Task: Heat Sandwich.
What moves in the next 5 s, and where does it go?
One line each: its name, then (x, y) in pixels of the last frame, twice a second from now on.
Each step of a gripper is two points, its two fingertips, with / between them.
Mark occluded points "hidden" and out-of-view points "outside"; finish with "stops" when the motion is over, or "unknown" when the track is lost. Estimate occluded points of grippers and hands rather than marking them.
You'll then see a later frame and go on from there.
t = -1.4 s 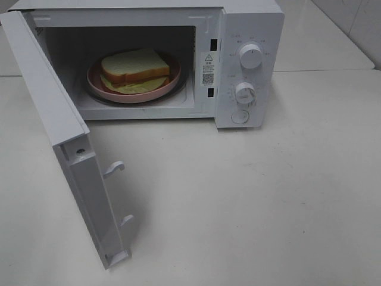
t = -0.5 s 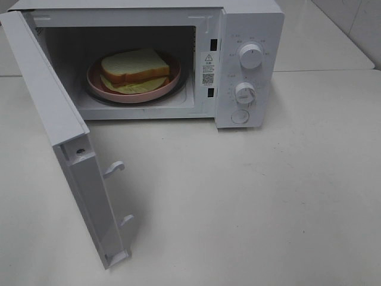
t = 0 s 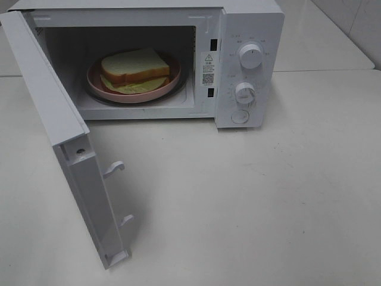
white microwave door: (62, 130) (62, 130) (62, 130) (62, 130) (62, 130) (62, 130) (62, 130) (62, 130) (86, 107) (115, 79) (121, 74)
left gripper: outside outside outside outside outside outside outside outside outside (94, 75)/(98, 78) (125, 59)/(129, 62)

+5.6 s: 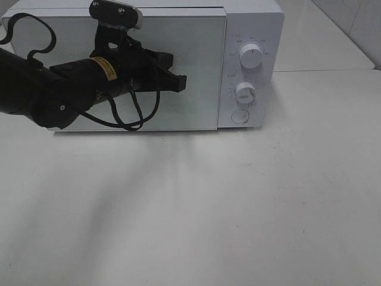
left gripper: (169, 57)/(173, 60) (177, 57)/(181, 59) (170, 61)/(174, 63) (135, 105)/(139, 107) (120, 151)/(124, 153) (85, 187)/(90, 188) (30, 160)/(35, 161) outside outside outside outside

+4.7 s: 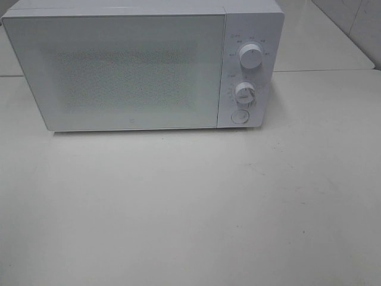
right gripper: outside outside outside outside outside outside outside (354, 79)/(357, 70) (329, 79)/(340, 74) (297, 81)/(319, 78) (265, 82)/(299, 82)

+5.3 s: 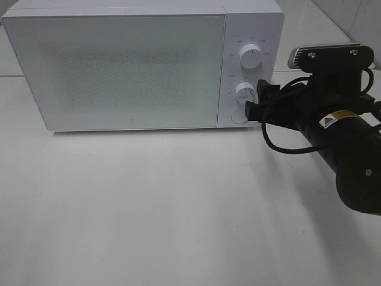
right gripper: (260, 85)/(295, 86) (243, 88)/(279, 89) (230, 95)/(265, 95) (227, 90)/(261, 90) (226, 89)/(259, 89) (226, 91)/(256, 91) (234, 93)/(254, 94) (235, 91)/(254, 95) (237, 88)/(252, 98) (241, 85)/(248, 101) (245, 83)/(243, 102)

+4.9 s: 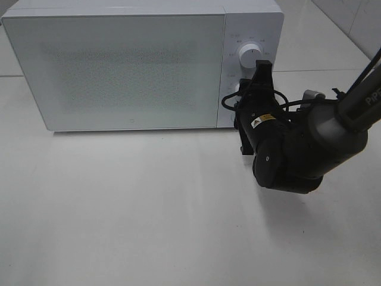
right gripper: (245, 83)/(243, 102) (246, 83)/(241, 102) (246, 83)/(242, 102) (239, 78)/(237, 110) (235, 81)/(240, 118) (223, 97)/(239, 120) (238, 125)/(245, 127) (276, 155)/(274, 145) (337, 166)/(334, 157) (373, 173)/(369, 164) outside

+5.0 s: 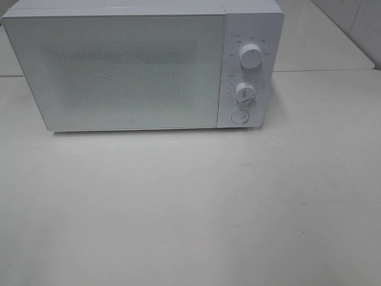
right gripper: outside outside outside outside outside outside (363, 49)/(367, 38) (332, 77)/(335, 70) (286, 103)/(290, 98) (252, 117)/(256, 115) (239, 120)/(243, 117)

